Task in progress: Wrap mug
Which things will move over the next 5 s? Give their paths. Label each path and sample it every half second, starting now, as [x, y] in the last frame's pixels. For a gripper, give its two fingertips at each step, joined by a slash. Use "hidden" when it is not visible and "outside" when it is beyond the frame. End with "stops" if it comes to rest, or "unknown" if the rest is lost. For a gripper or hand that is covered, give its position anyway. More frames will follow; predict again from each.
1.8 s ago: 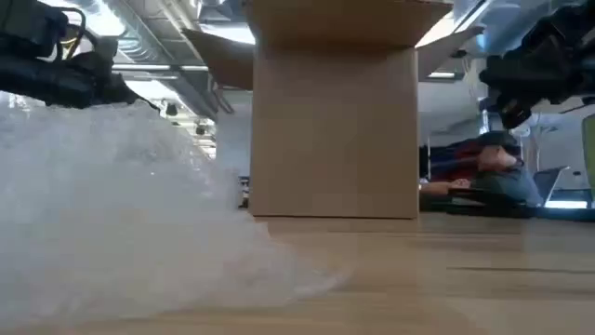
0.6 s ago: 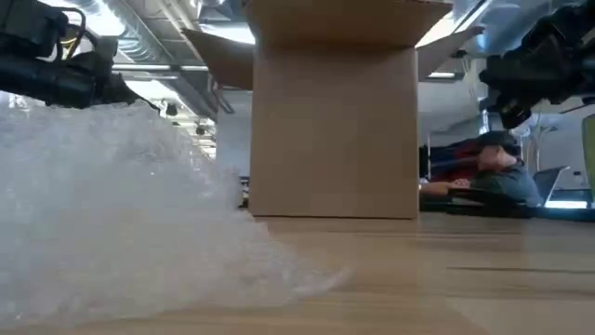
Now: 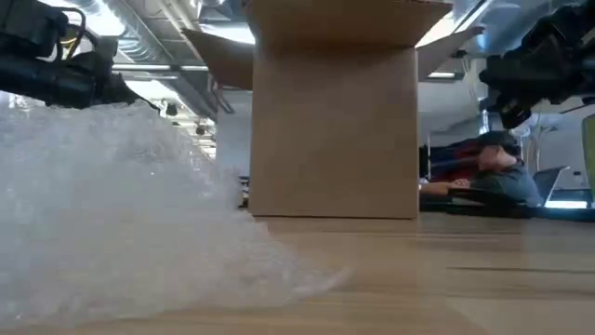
left gripper: [160, 111]/[154, 114] [160, 111]/[154, 114] [160, 111]/[154, 114] [160, 111]/[154, 114] [160, 111]/[154, 114] [160, 111]/[154, 114] [160, 111]/[154, 114] [160, 111]/[154, 114] [161, 101]/[155, 105] [155, 47]/[151, 52] [168, 44]/[164, 48]
right gripper: [480, 76]/[487, 82] [480, 76]/[487, 82] [480, 76]/[487, 82] [480, 76]/[487, 82] [481, 76]/[489, 81] [483, 74]/[493, 78] [501, 66]/[517, 69] outside outside outside outside

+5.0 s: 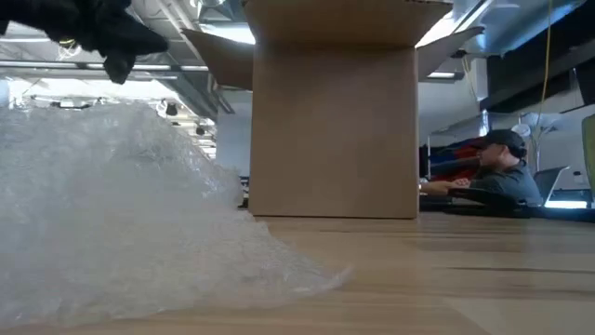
green ceramic mug: [590, 158] [590, 158] [592, 158] [593, 157] [582, 119] [514, 67] [357, 37] [196, 34] [77, 33] [54, 68] [94, 108]
bubble wrap sheet: [125, 219] [125, 219] [125, 219] [125, 219] [125, 219] [125, 219] [125, 219] [125, 219] [125, 219] [128, 220] [178, 236]
left gripper: [168, 44]/[164, 48] [170, 36]/[165, 41] [166, 11]/[161, 15] [165, 4]/[160, 7] [148, 31]/[141, 34] [125, 72]/[117, 74] [91, 113]/[74, 112] [53, 133]/[35, 129] [32, 140]/[17, 136] [17, 146]/[6, 142] outside
right gripper: outside outside outside outside [584, 58]/[593, 61] outside outside [191, 11]/[205, 26] [101, 19]/[115, 36] [81, 50]/[99, 73] [147, 75]/[167, 102]

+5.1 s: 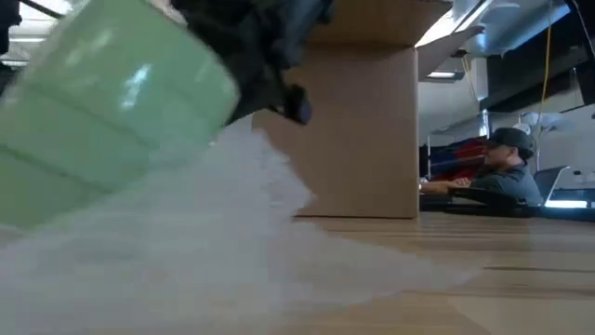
green ceramic mug: [104, 115] [278, 72] [231, 47] [122, 27] [158, 75] [297, 107] [383, 134] [388, 156] [315, 93] [252, 44] [236, 61]
bubble wrap sheet: [191, 240] [218, 207] [214, 207] [226, 201] [284, 172] [292, 169] [311, 183] [344, 221] [331, 224] [321, 226] [322, 228]
left gripper: outside outside outside outside outside outside outside [2, 181]/[7, 171] [1, 190]/[6, 179] [0, 197]/[6, 186] outside
right gripper: [163, 79]/[184, 107] [293, 34]/[310, 44] [250, 12]/[268, 25] [151, 9]/[172, 25] [194, 35]/[212, 50] [317, 68]/[332, 77] [393, 104]/[404, 104] [398, 141]/[402, 132] [326, 67]/[334, 66] [263, 9]/[276, 15] [247, 25]/[262, 32]

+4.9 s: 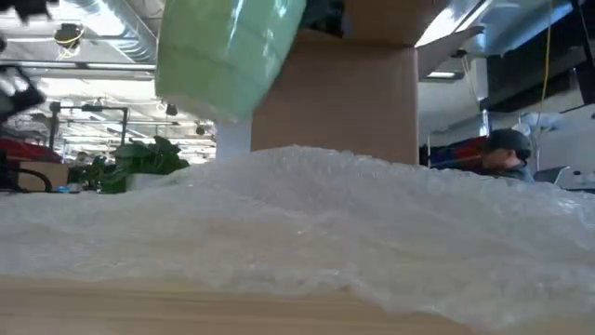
green ceramic mug: [230, 50] [263, 103] [270, 140] [273, 152] stops
bubble wrap sheet: [321, 229] [328, 225] [334, 222] [332, 227] stops
left gripper: outside outside outside outside outside outside [65, 13]/[46, 21] [81, 31]/[61, 39] [81, 31]/[61, 39] [81, 30]/[61, 38] [81, 19]/[63, 30]
right gripper: [242, 15]/[257, 22] [268, 66]/[281, 70] [276, 106]/[289, 108] [277, 115]/[299, 114] outside outside outside outside outside outside [448, 110]/[485, 123]

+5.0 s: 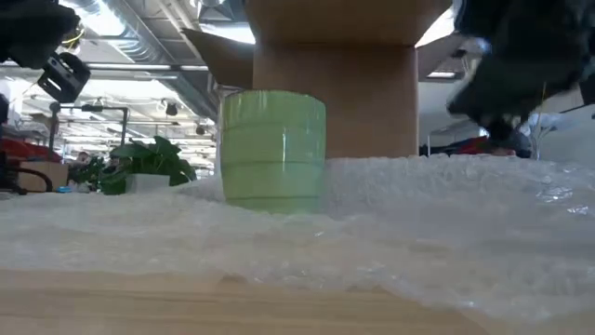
bubble wrap sheet: [331, 228] [331, 228] [331, 228] [331, 228] [331, 228] [330, 227] [330, 229] [330, 229] [330, 229] [330, 228] [333, 210]
left gripper: [81, 19]/[63, 30] [91, 29]/[73, 39] [105, 54]/[83, 65] [119, 83]/[93, 96] stops
right gripper: [448, 110]/[485, 123] [475, 117]/[512, 119] [497, 142]/[529, 139] [517, 172]/[544, 166] [526, 190]/[550, 188] [463, 163]/[478, 163] [447, 136]/[476, 122] [483, 166]/[506, 154] [509, 178]/[536, 173] [513, 181]/[524, 179] [407, 113]/[418, 114]

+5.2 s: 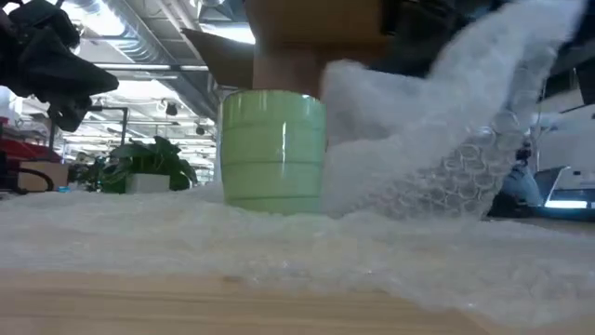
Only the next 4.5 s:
bubble wrap sheet: [335, 203] [324, 194] [322, 194] [315, 199] [308, 204] [308, 205] [311, 202] [316, 193] [318, 189] [303, 190]
left gripper: [118, 84]/[92, 98] [118, 84]/[92, 98] [118, 89]/[97, 107] [114, 104]/[91, 118] [110, 118]/[85, 129] [115, 91]/[98, 111] [123, 73]/[108, 91] [159, 54]/[145, 76] [185, 73]/[163, 87] [175, 65]/[158, 82]
right gripper: [364, 86]/[376, 87] [284, 63]/[294, 65] [270, 82]/[281, 82] [265, 92]/[277, 92] [261, 102]/[274, 102] [253, 94]/[276, 94] [258, 72]/[287, 72] [274, 52]/[307, 54] [292, 41]/[326, 43] [267, 30]/[303, 32]

